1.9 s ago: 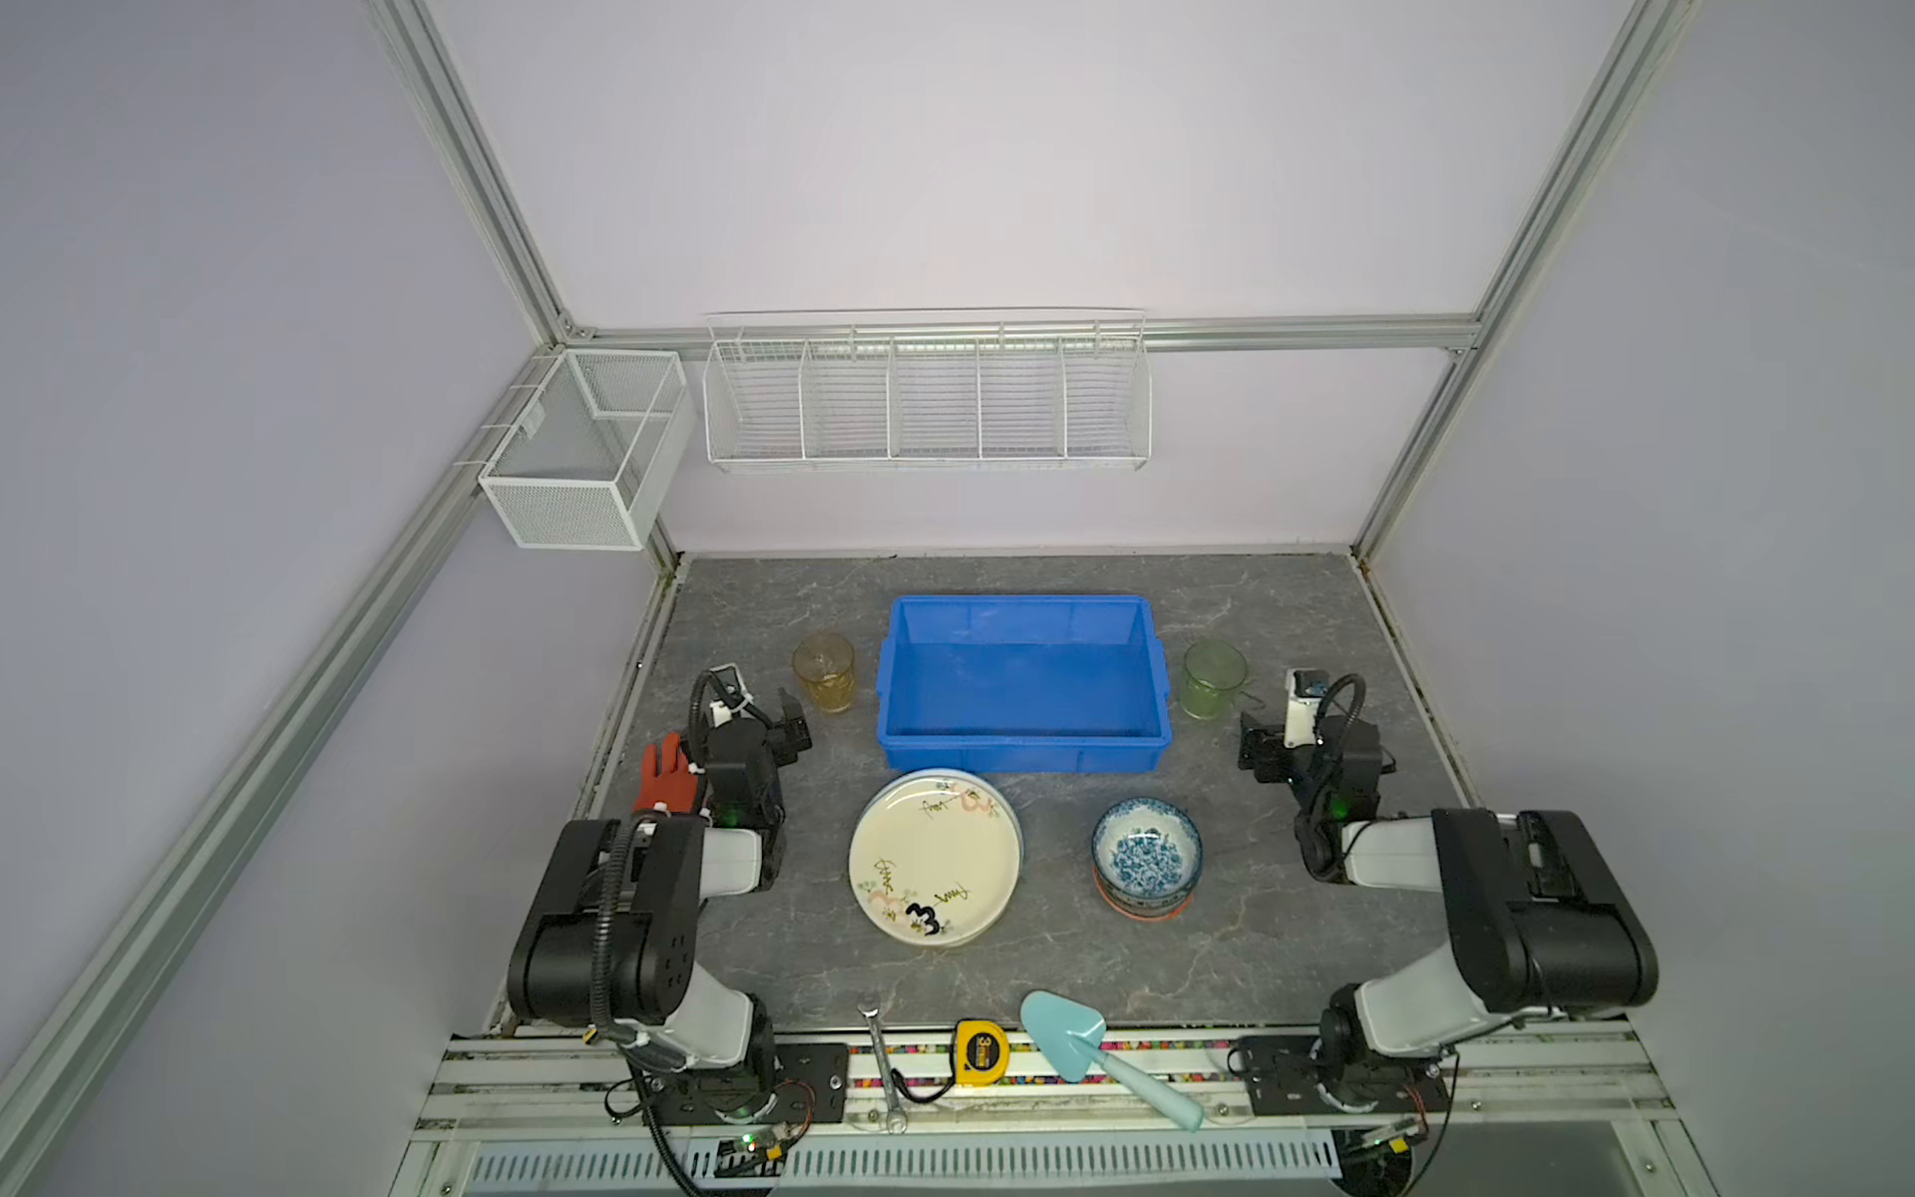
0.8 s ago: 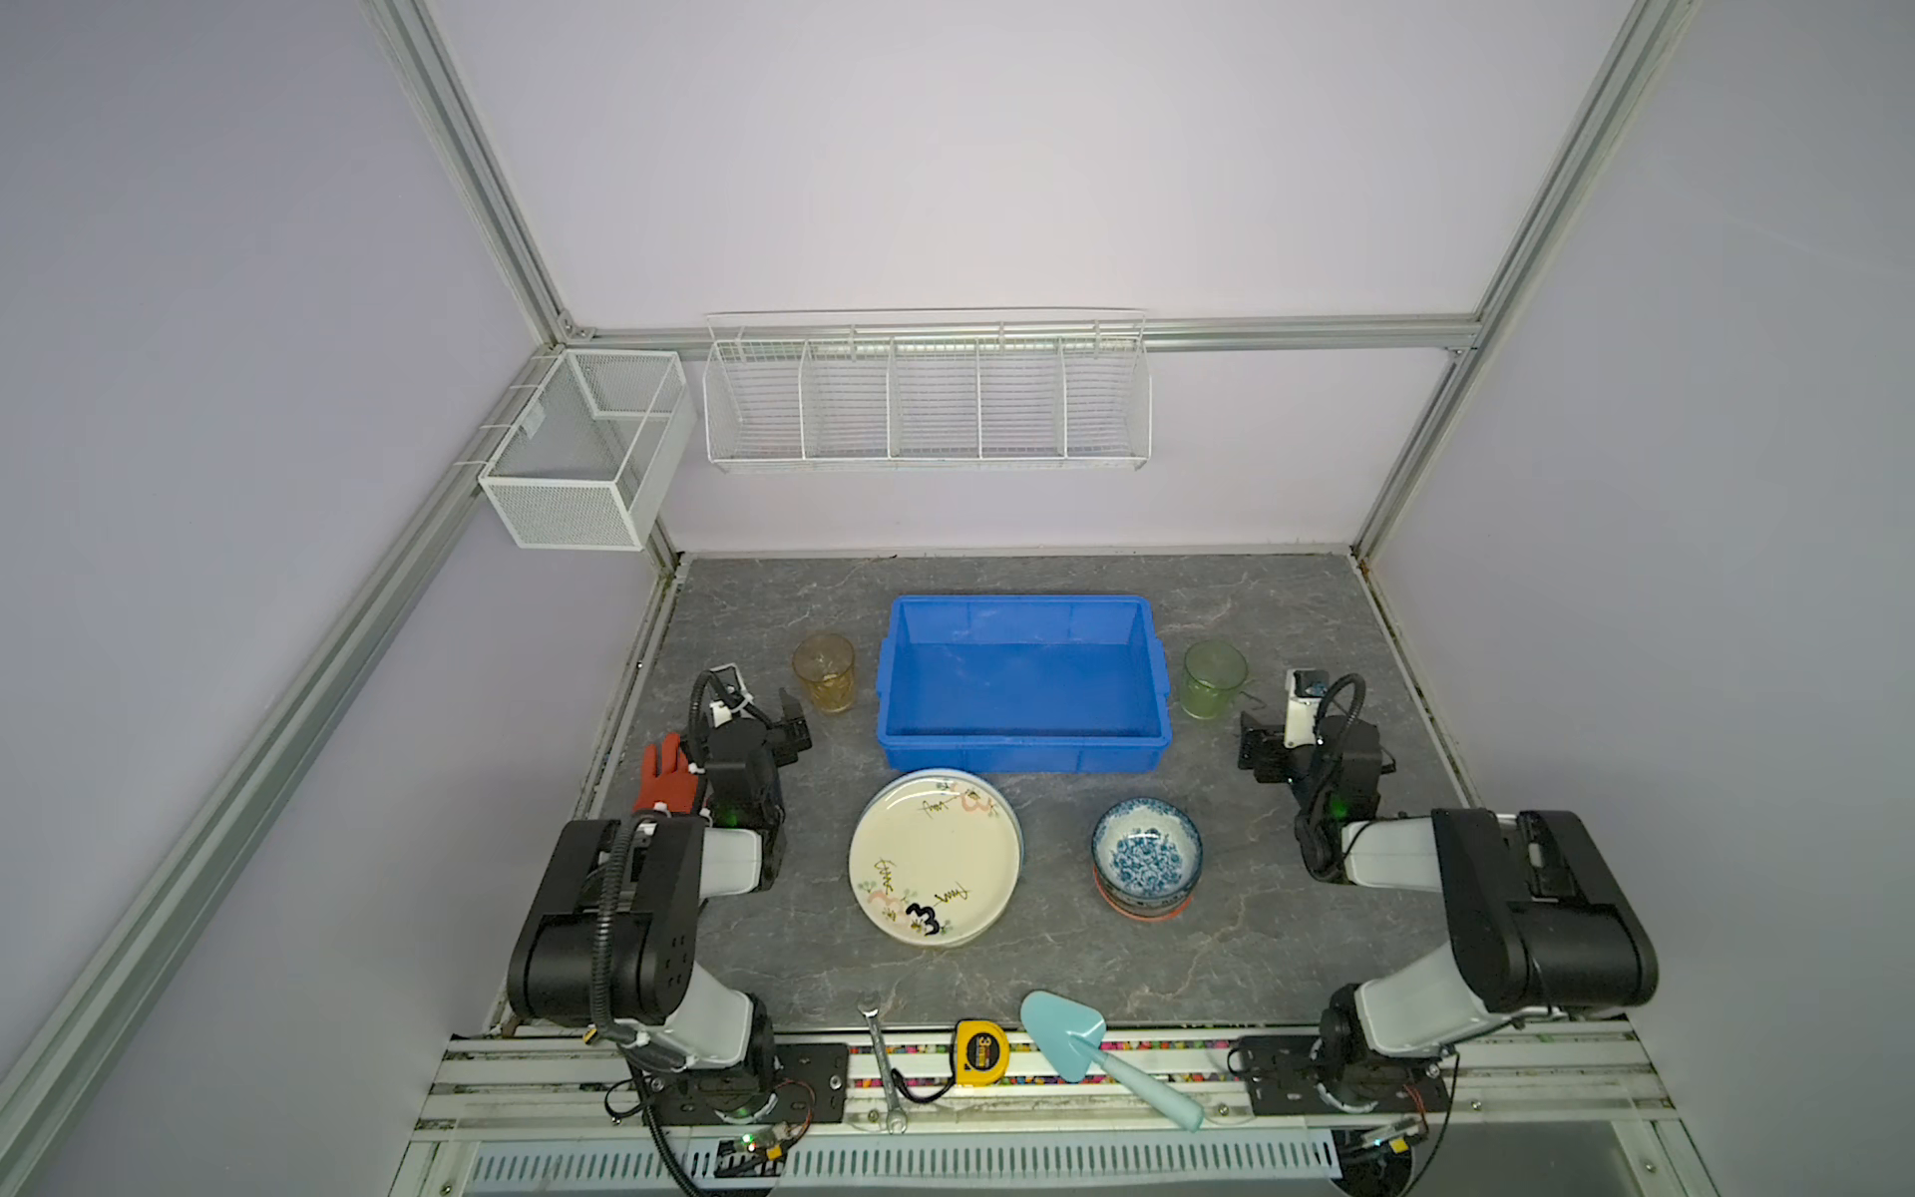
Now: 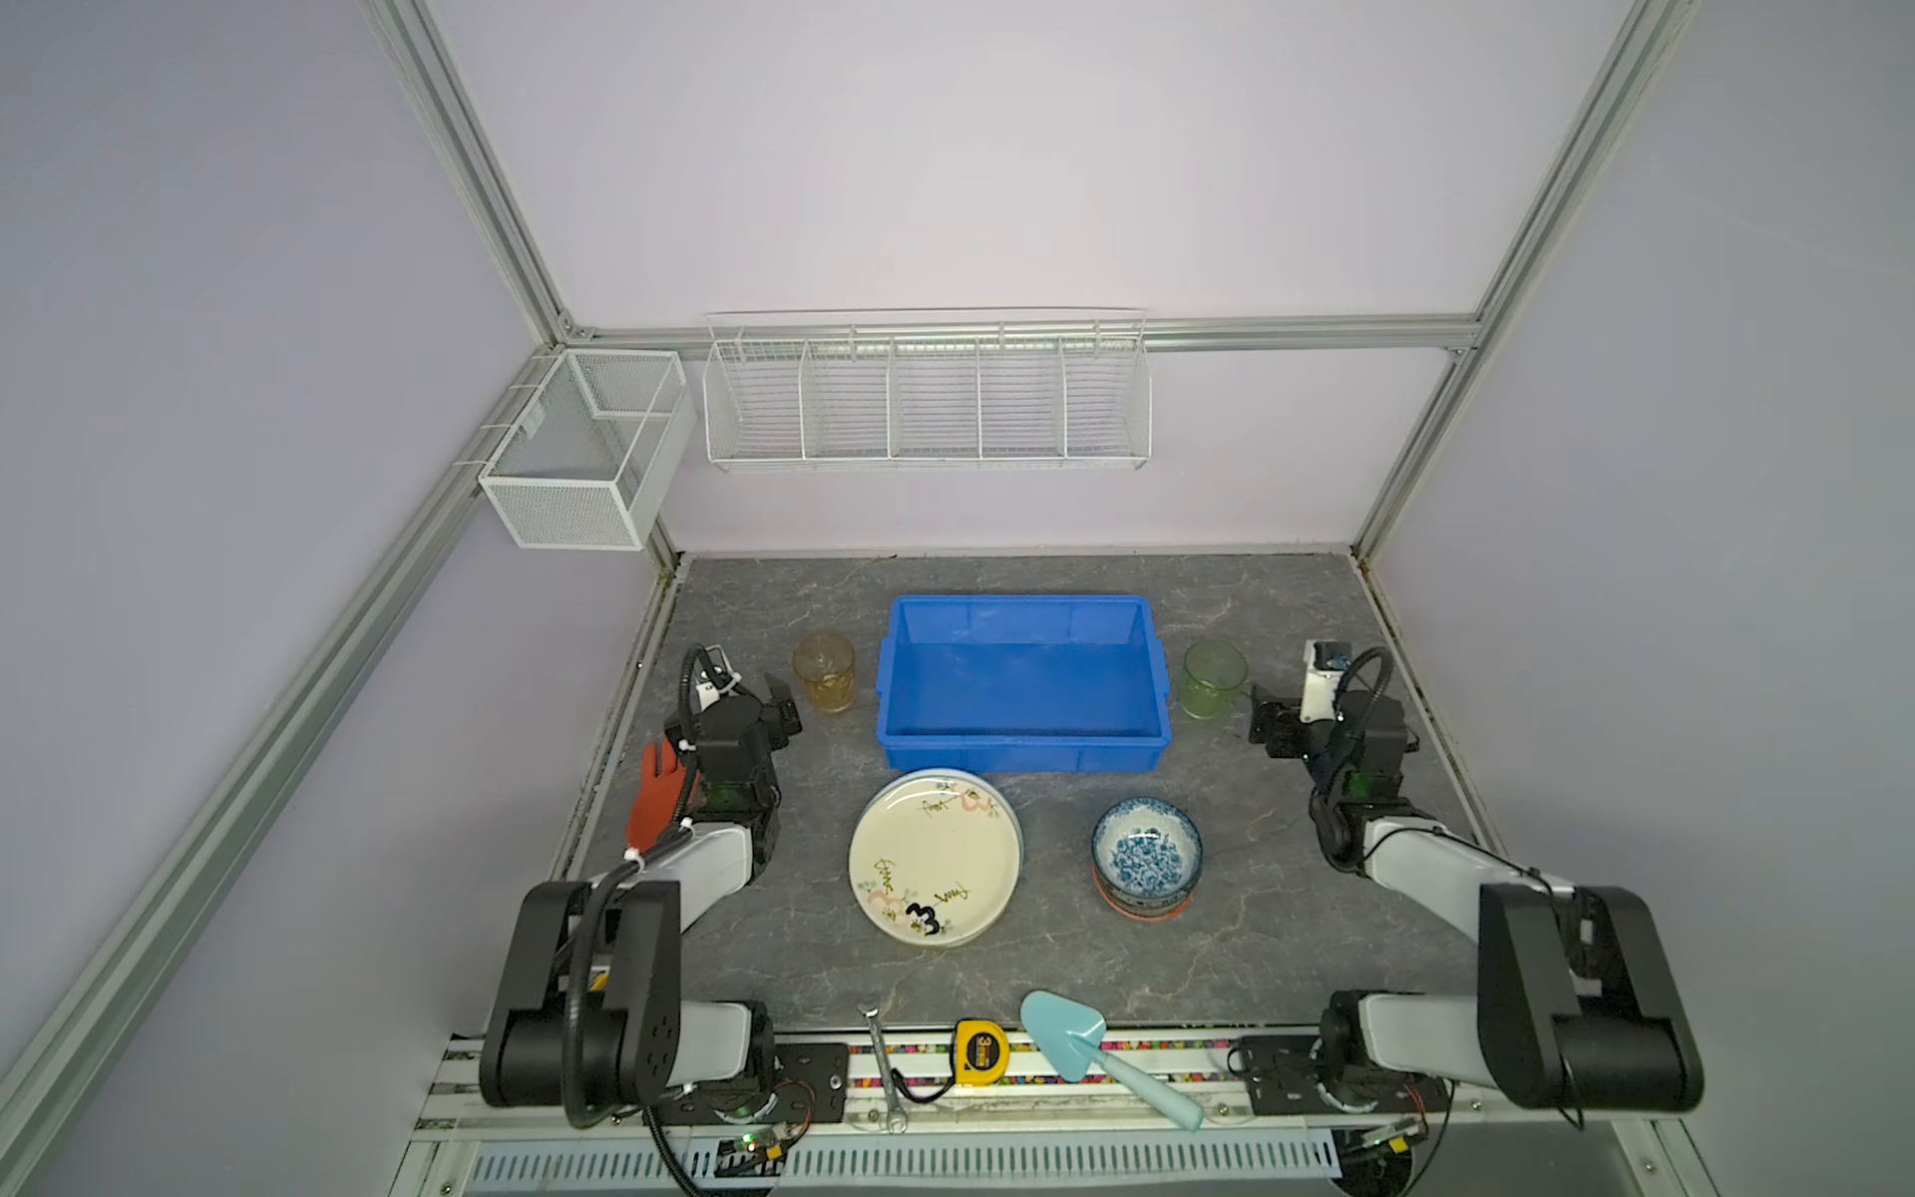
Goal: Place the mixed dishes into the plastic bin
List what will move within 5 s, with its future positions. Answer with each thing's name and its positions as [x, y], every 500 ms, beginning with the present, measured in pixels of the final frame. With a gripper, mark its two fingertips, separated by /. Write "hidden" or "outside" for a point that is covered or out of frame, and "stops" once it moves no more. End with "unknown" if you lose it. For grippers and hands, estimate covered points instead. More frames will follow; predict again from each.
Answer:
left gripper: [769, 676]/[796, 727] [757, 619]/[781, 673] [847, 652]/[859, 700] [969, 664]/[972, 718] [976, 660]/[982, 713] [978, 658]/[985, 712] [978, 661]/[985, 714] [980, 663]/[986, 717] [984, 667]/[987, 720] [988, 679]/[989, 733] [1011, 700]/[1011, 754]
right gripper: [1254, 688]/[1254, 739] [1254, 652]/[1263, 712] [1242, 724]/[1263, 769] [1224, 820]/[1227, 871] [1193, 818]/[1194, 868] [1178, 819]/[1181, 866] [1174, 822]/[1179, 863] [1173, 827]/[1179, 858] [1177, 831]/[1181, 851] stops

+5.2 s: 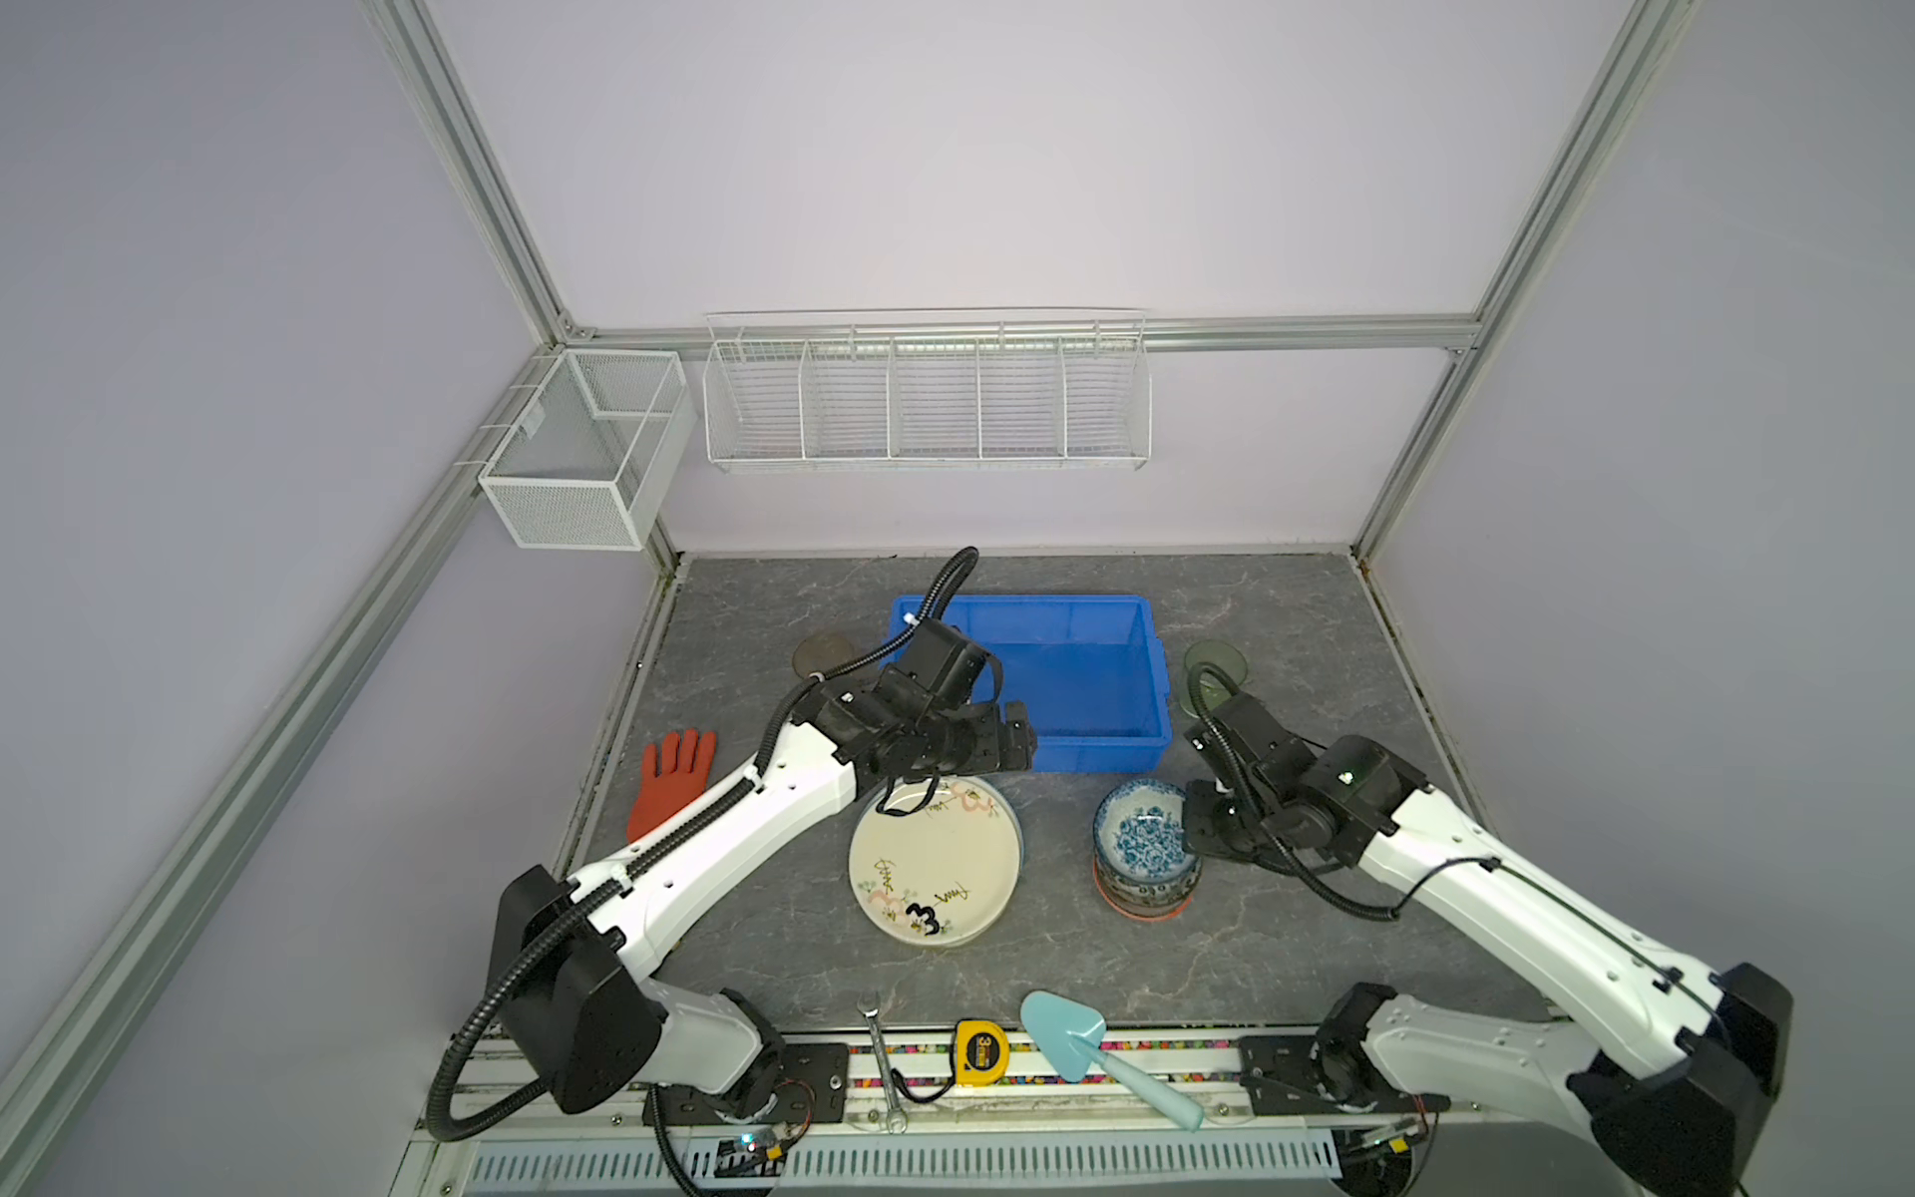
blue and white floral bowl: [1146, 832] [1135, 817] [1128, 806] [1122, 799] [1116, 791] [1111, 785] [1112, 768] [1116, 742] [1110, 685] [1104, 664] [1099, 674]
left gripper: [1026, 712]/[1026, 766] [1050, 725]/[1052, 779] [1068, 741]/[1070, 790] [1083, 760]/[1083, 799] [1080, 770]/[1080, 794] [1078, 772]/[1078, 788] [1079, 755]/[1079, 770] [1083, 727]/[1083, 742] [1083, 667]/[1080, 682] [1083, 646]/[1080, 661] [1084, 651]/[1081, 666]
right gripper: [1188, 817]/[1191, 835] [1179, 804]/[1182, 822] [1171, 793]/[1174, 811] [1164, 784]/[1167, 802] [1159, 780]/[1162, 798] [1158, 764]/[1161, 798] [1165, 748]/[1168, 795] [1176, 739]/[1179, 787] [1209, 775]/[1224, 814] [1227, 787]/[1242, 829] [1208, 781]/[1224, 822]

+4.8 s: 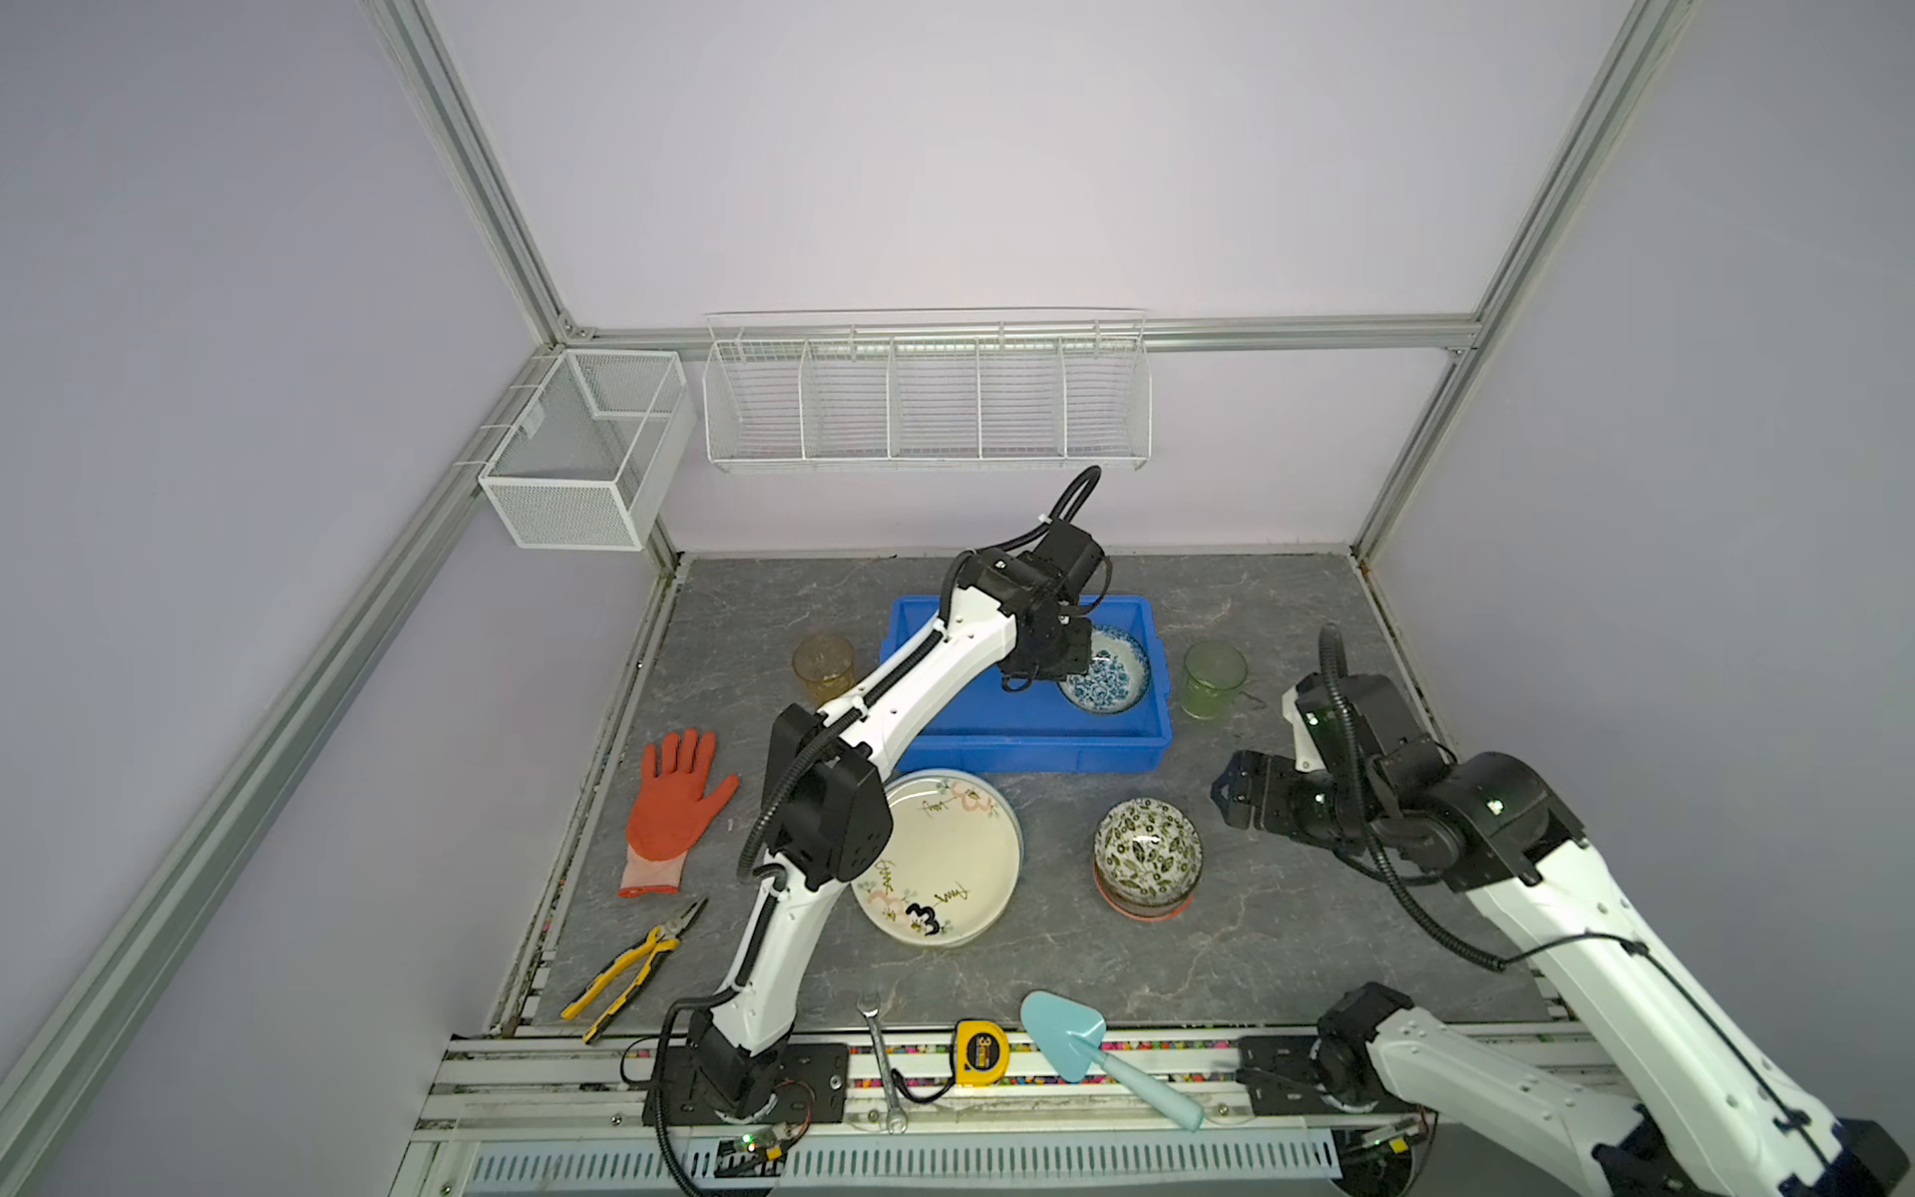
blue and white floral bowl: [1101, 670] [1097, 679] [1097, 688] [1099, 698] [1101, 707] stops
left gripper: [1086, 646]/[1083, 661] [1080, 657]/[1077, 672] [1077, 667]/[1074, 682] [1078, 676]/[1075, 691] [1080, 684]/[1077, 699] [1086, 689]/[1080, 704] [1089, 694]/[1084, 710] [1093, 684]/[1090, 714] [1107, 657]/[1104, 698] [1096, 627]/[1094, 679] [1042, 621]/[1043, 675]
right gripper: [1215, 784]/[1230, 826] [1198, 778]/[1215, 815] [1188, 775]/[1204, 812] [1183, 776]/[1198, 815] [1180, 778]/[1195, 817] [1179, 781]/[1194, 817] [1179, 781]/[1194, 820] [1178, 781]/[1193, 820] [1172, 785]/[1185, 824] [1169, 788]/[1176, 830] [1168, 794]/[1174, 836]

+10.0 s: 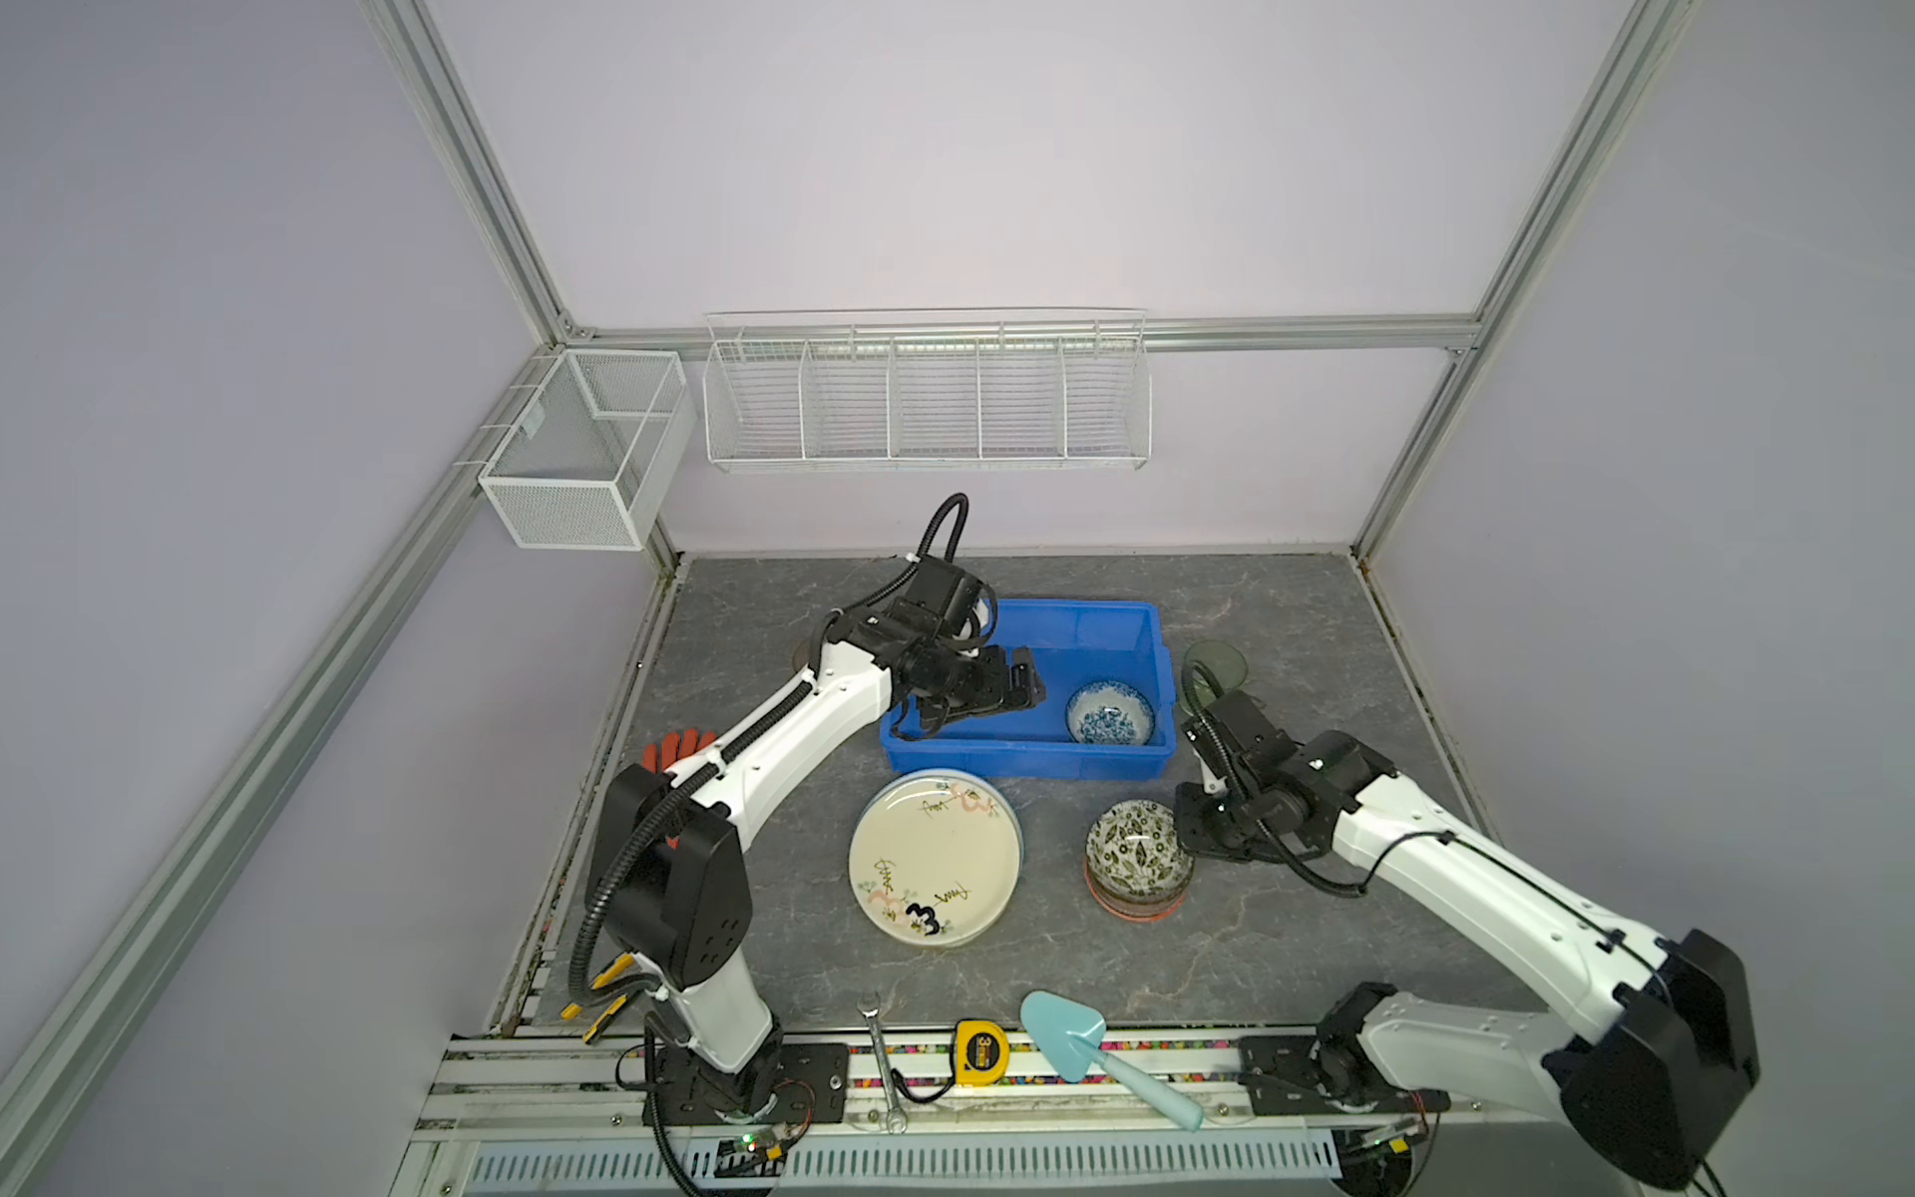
black and white leaf-patterned bowl: [1137, 850] [1137, 848] [1137, 840] [1140, 825] [1134, 807] [1128, 796] [1128, 790] [1128, 775] [1119, 715] stops
left gripper: [1029, 649]/[1038, 703] [1032, 654]/[1040, 708] [1050, 680]/[1053, 734] [1090, 737]/[1090, 788] [1098, 752]/[1098, 799] [1095, 766]/[1095, 793] [1095, 766]/[1095, 786] [1098, 754]/[1095, 769] [1094, 696]/[1091, 711] stops
right gripper: [1176, 820]/[1182, 850] [1171, 823]/[1177, 844] [1177, 825]/[1179, 843] [1185, 813]/[1185, 831] [1181, 798]/[1181, 816] [1170, 784]/[1173, 802] [1170, 771]/[1173, 800] [1176, 748]/[1179, 799] [1196, 759]/[1205, 803] [1211, 771]/[1221, 809] [1209, 780]/[1221, 819]

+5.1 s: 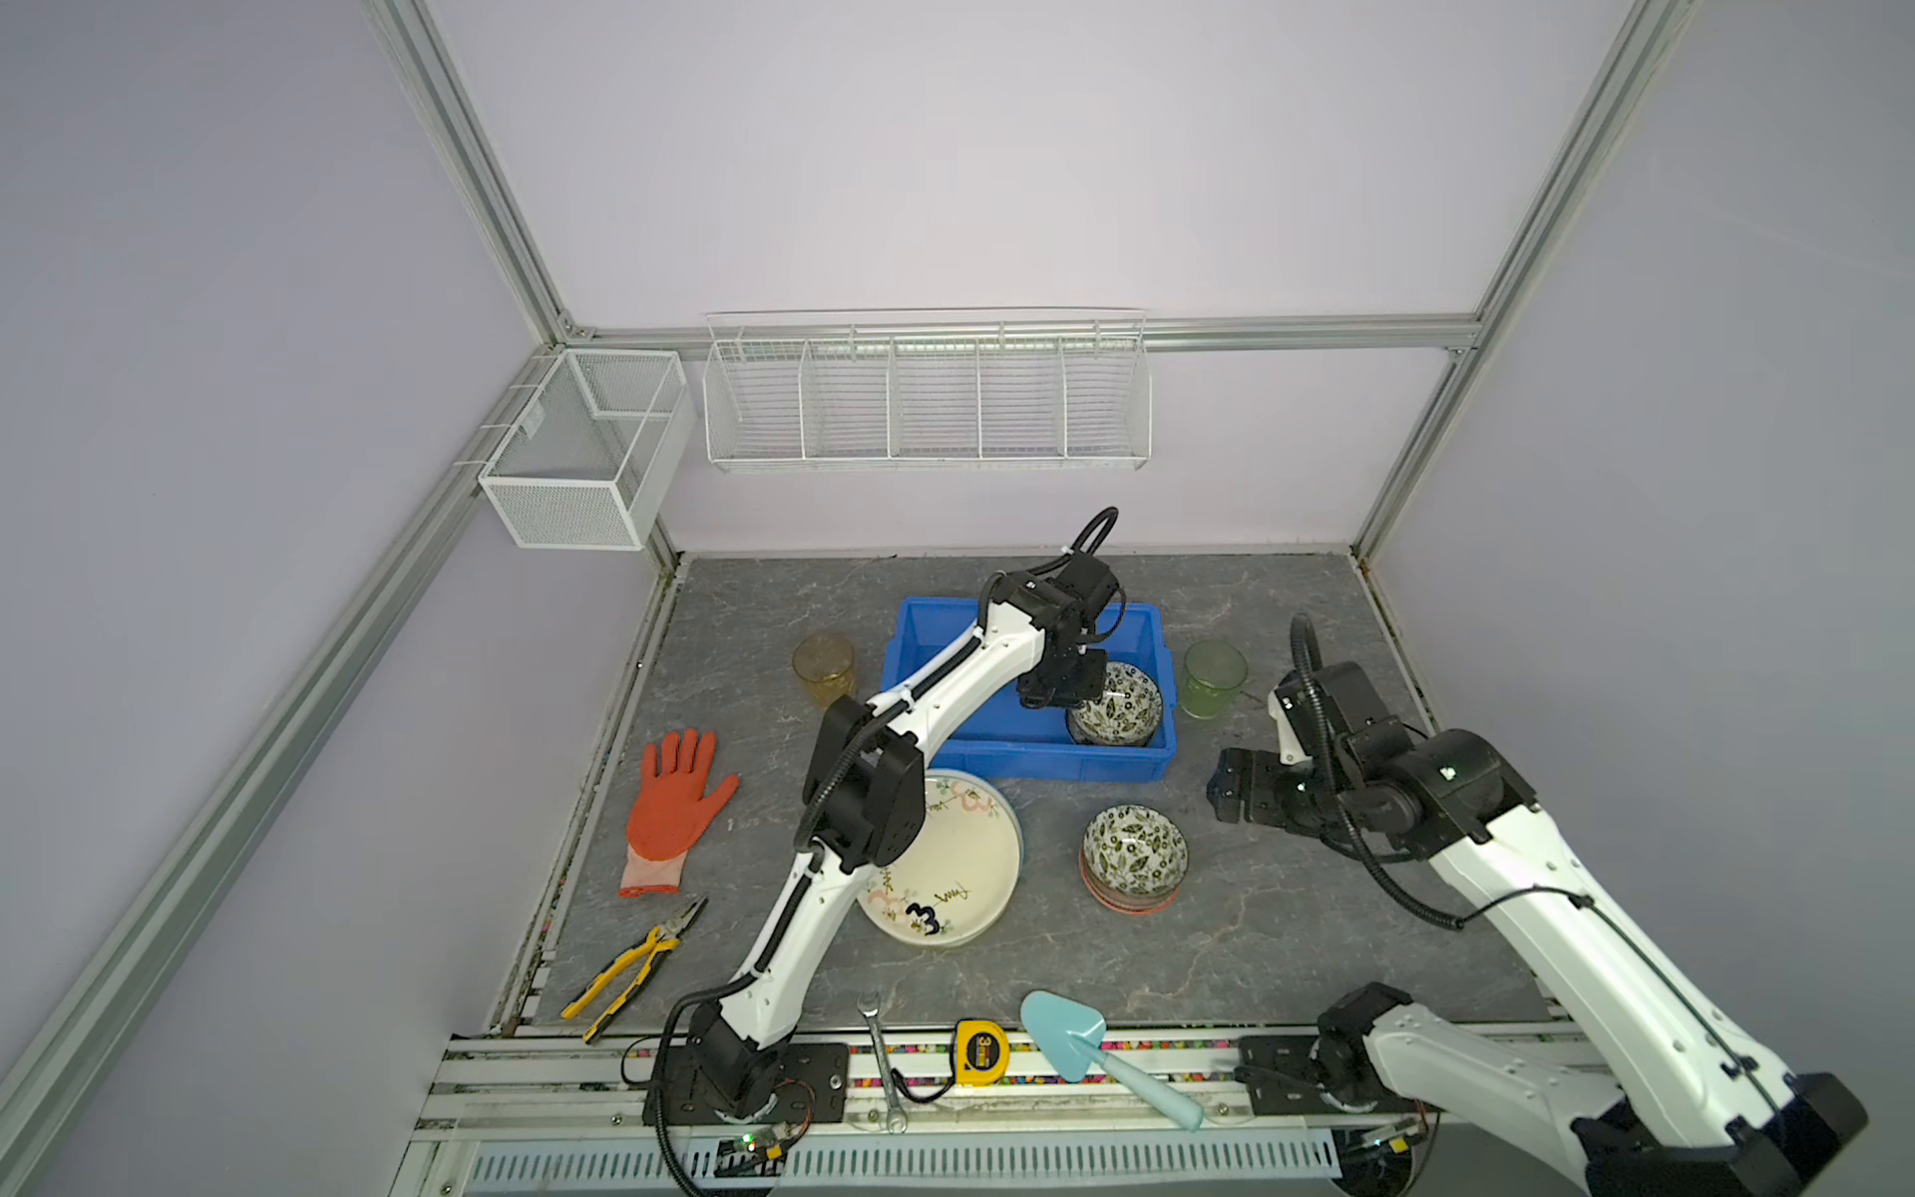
left gripper: [1098, 682]/[1095, 697] [1098, 682]/[1095, 697] [1104, 674]/[1101, 706] [1111, 662]/[1110, 705] [1115, 653]/[1110, 702] [1108, 651]/[1102, 703] [1093, 666]/[1090, 719] [1092, 676]/[1089, 727] [1092, 682]/[1089, 733] stops
right gripper: [1209, 781]/[1221, 820] [1206, 781]/[1218, 820] [1200, 781]/[1212, 820] [1186, 788]/[1197, 824] [1171, 800]/[1178, 835] [1162, 811]/[1170, 846] [1161, 822]/[1167, 847] [1161, 823]/[1167, 844] [1161, 826]/[1167, 844] stops

